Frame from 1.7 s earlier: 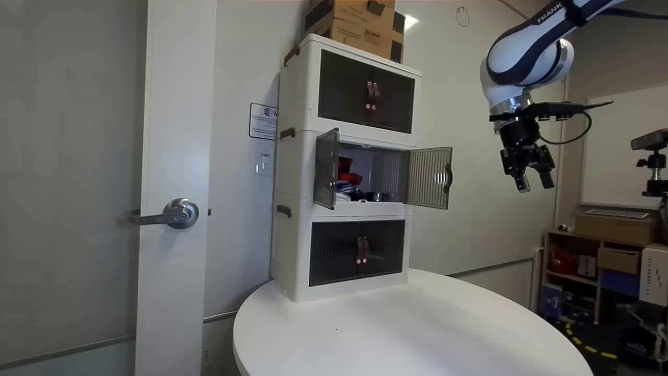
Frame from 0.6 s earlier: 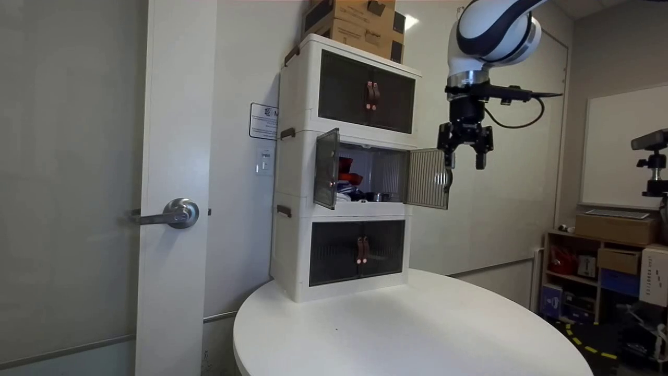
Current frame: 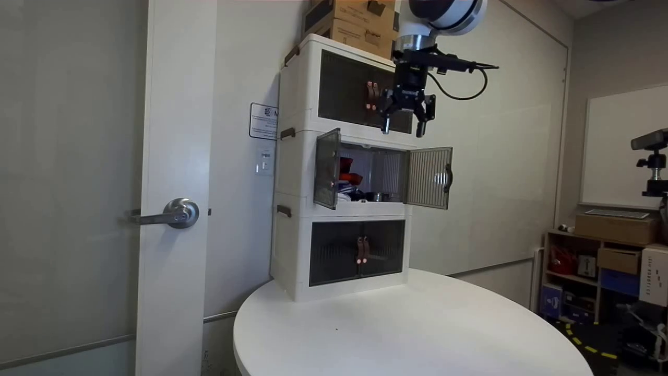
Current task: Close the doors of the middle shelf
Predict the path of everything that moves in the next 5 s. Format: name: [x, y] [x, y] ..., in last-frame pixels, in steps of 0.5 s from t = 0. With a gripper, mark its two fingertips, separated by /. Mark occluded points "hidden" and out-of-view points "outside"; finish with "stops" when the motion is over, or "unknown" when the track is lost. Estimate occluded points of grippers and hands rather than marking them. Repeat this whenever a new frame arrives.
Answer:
smoky ribbed cabinet door with brown handle: [326, 169] [326, 169] [326, 169] [332, 170] [339, 171] stops
gripper: [417, 138]/[386, 135] [381, 130]/[350, 125] [360, 127]/[329, 121] [360, 147]/[330, 147] [366, 149]/[337, 155] [369, 146]/[340, 154] [379, 146]/[352, 149] [382, 124]/[356, 126] [383, 123]/[357, 124] [385, 124]/[359, 121] [411, 127]/[384, 122]

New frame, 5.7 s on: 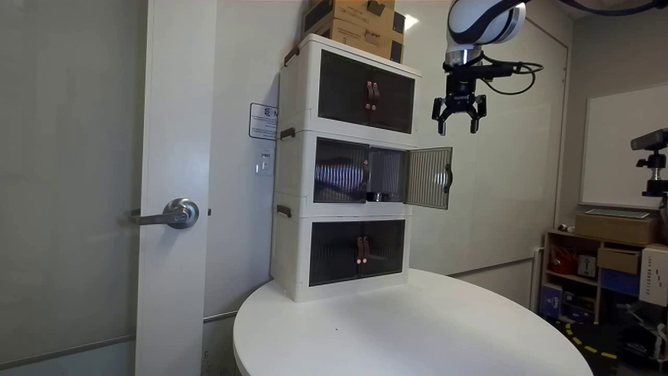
smoky ribbed cabinet door with brown handle: [429, 178] [429, 178] [429, 178] [425, 178] [417, 177] [404, 176] [393, 175] [388, 175] stops
gripper: [473, 134]/[444, 136] [481, 144]/[454, 148] [466, 150]/[445, 153] [446, 154]/[430, 158] [424, 151]/[409, 153] [405, 160]/[391, 162] [386, 168]/[370, 169] [375, 163]/[357, 163] [374, 165]/[354, 164] [386, 169]/[365, 168] [415, 161]/[392, 157]

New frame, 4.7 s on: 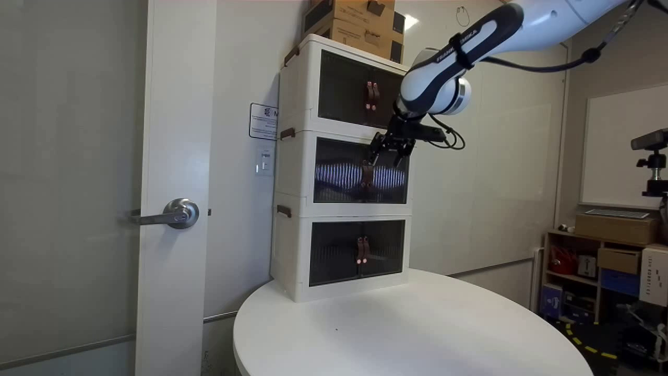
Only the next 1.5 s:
gripper: [394, 166]/[372, 164] [433, 166]/[409, 163] [468, 197]/[441, 197] [483, 211]/[454, 212]

